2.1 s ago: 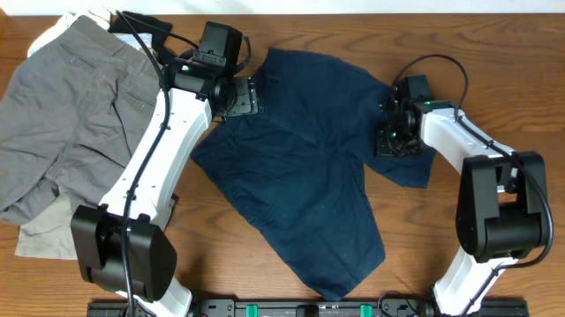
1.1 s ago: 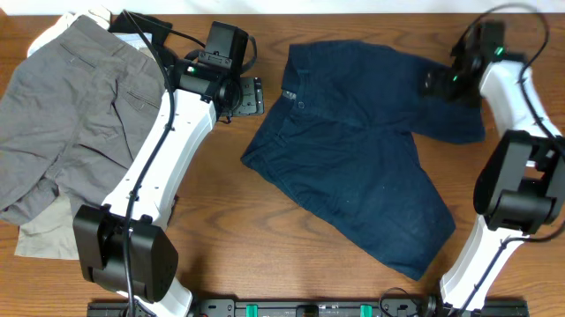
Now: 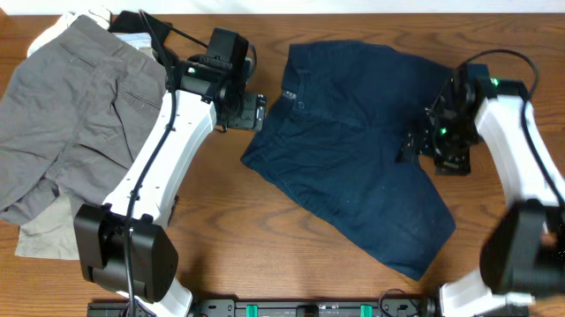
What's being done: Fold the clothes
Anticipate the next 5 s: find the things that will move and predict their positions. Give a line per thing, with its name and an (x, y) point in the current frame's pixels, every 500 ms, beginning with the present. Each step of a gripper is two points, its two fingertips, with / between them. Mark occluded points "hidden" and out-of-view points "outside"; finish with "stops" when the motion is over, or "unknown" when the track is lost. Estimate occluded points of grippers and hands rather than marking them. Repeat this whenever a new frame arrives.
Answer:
navy blue shorts: (364, 143) (364, 143) (364, 143) (364, 143) (364, 143) (364, 143) (365, 143) (363, 138) (360, 134) stops
robot's left gripper: (222, 114)/(258, 120) (240, 141)/(270, 160) (242, 148)/(271, 152) (230, 152)/(259, 145) (237, 153)/(257, 147) (250, 157)/(267, 151) (257, 159)/(258, 159) (249, 130)/(250, 129) (251, 113)/(252, 113) stops
robot's right gripper: (397, 162)/(434, 173) (378, 180)/(415, 189) (379, 179)/(415, 189) (381, 173)/(417, 184) (382, 172)/(418, 183) (382, 171)/(418, 183) (383, 176)/(419, 188) (376, 201)/(414, 214) (351, 239)/(384, 247) (347, 260)/(376, 263) (359, 265)/(375, 268)

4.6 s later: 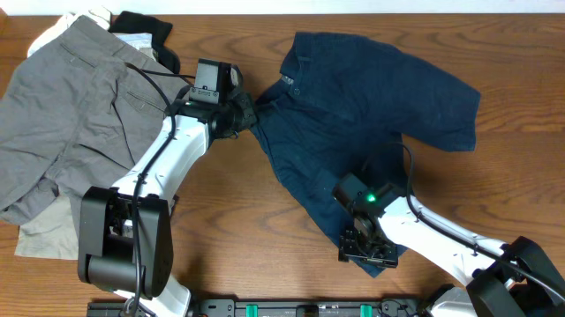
navy blue shorts: (358, 132) (358, 129) (335, 114) (324, 97) (323, 85) (315, 114) (320, 83) (326, 52) (321, 102) (311, 125) (299, 136)
robot's left gripper: (251, 113)/(252, 113) (251, 113)/(252, 113) (219, 112)/(220, 112) (207, 75)/(208, 74) (186, 50)/(187, 50) (186, 42)/(187, 42) outside outside (210, 94)/(211, 94) (207, 152)/(208, 152) (211, 196)/(212, 195)
robot's right gripper: (347, 261)/(378, 265) (366, 266)/(370, 267) (388, 217)/(388, 217) (441, 107)/(441, 107) (473, 71)/(473, 71) (470, 60)/(470, 60) outside outside (456, 114)/(456, 114) (432, 171)/(432, 171) (434, 183)/(434, 183)

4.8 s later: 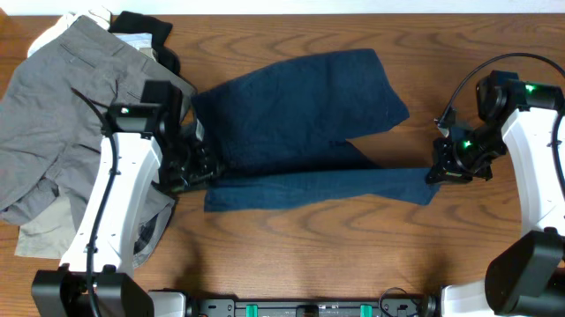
navy blue shorts: (299, 135) (298, 138) (297, 142) (296, 145) (306, 129) (302, 117) (300, 114) stops
robot's left gripper: (211, 186)/(212, 186) (204, 197)/(205, 196) (206, 205)/(207, 205) (200, 181)/(201, 180) (199, 120)/(200, 119) (196, 75)/(197, 75) (198, 63)/(199, 63) (184, 73)/(217, 58) (172, 87)/(209, 72) (176, 128)/(214, 114) (174, 134)/(213, 120)
robot's right gripper: (430, 181)/(430, 181) (444, 192)/(444, 192) (437, 192)/(437, 192) (410, 176)/(410, 176) (409, 113)/(409, 113) (385, 62)/(385, 62) (384, 59)/(384, 59) (364, 48)/(399, 49) (357, 61)/(392, 60) (346, 86)/(380, 82) (331, 113)/(366, 105)

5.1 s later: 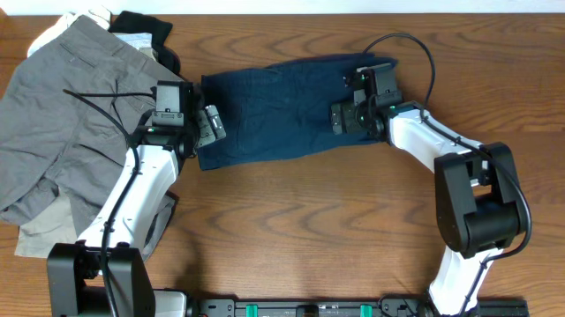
navy blue shorts: (297, 111) (316, 120) (325, 127) (327, 130) (327, 131) (323, 132) (310, 133) (296, 134) (289, 134) (309, 132) (326, 128)
robot's left gripper: (174, 136)/(213, 123) (174, 150)/(213, 137) (191, 141)/(228, 129) (216, 130)/(250, 125) (229, 130)/(244, 127) (237, 130)/(238, 130) (219, 127)/(219, 127) (200, 130)/(201, 129) (193, 128)/(194, 128) (247, 104)/(248, 104) (323, 108)/(324, 108)
robot's right gripper: (333, 118)/(368, 110) (352, 141)/(390, 138) (369, 154)/(408, 155) (365, 146)/(405, 145) (373, 143)/(415, 141) (386, 132)/(426, 134) (391, 127)/(398, 127) (381, 138)/(381, 138) (376, 139)/(376, 139) (372, 141)/(372, 141) (372, 141)/(372, 141)

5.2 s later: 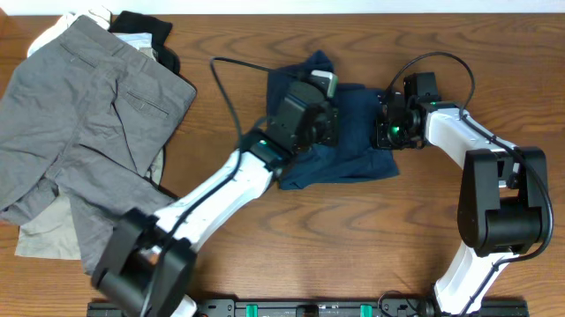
navy blue shorts: (329, 127) (331, 130) (332, 132) (333, 133) (333, 132) (334, 131) (342, 123) (362, 93) (442, 72) (504, 69) (510, 69)
robot's left gripper: (338, 108)/(339, 108) (358, 105)/(367, 108) (330, 95)/(369, 102) (276, 103)/(316, 102) (266, 105)/(307, 105) (265, 106)/(306, 108) (265, 108)/(305, 110) (260, 108)/(301, 109) stops
robot's right gripper: (372, 142)/(372, 142) (372, 142)/(372, 142) (371, 142)/(371, 142) (359, 134)/(382, 135) (357, 133)/(386, 133) (354, 141)/(389, 136) (369, 133)/(369, 133) (395, 103)/(395, 103) (471, 102)/(471, 102) (516, 92)/(516, 93) (511, 90)/(511, 99)

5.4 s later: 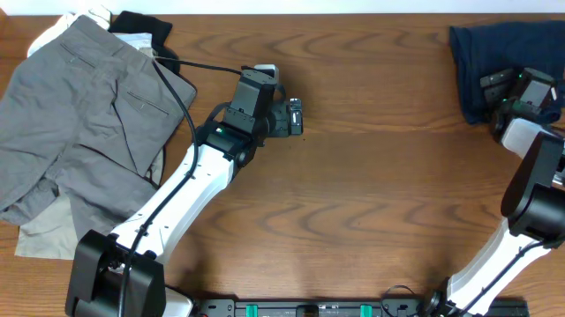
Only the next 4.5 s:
robot's right gripper: (496, 75)/(508, 109) (493, 66)/(527, 93) (410, 93)/(444, 92) (407, 110)/(445, 108) (416, 111)/(463, 96) (406, 168)/(453, 153) (418, 173)/(464, 172) (424, 174)/(471, 176) stops

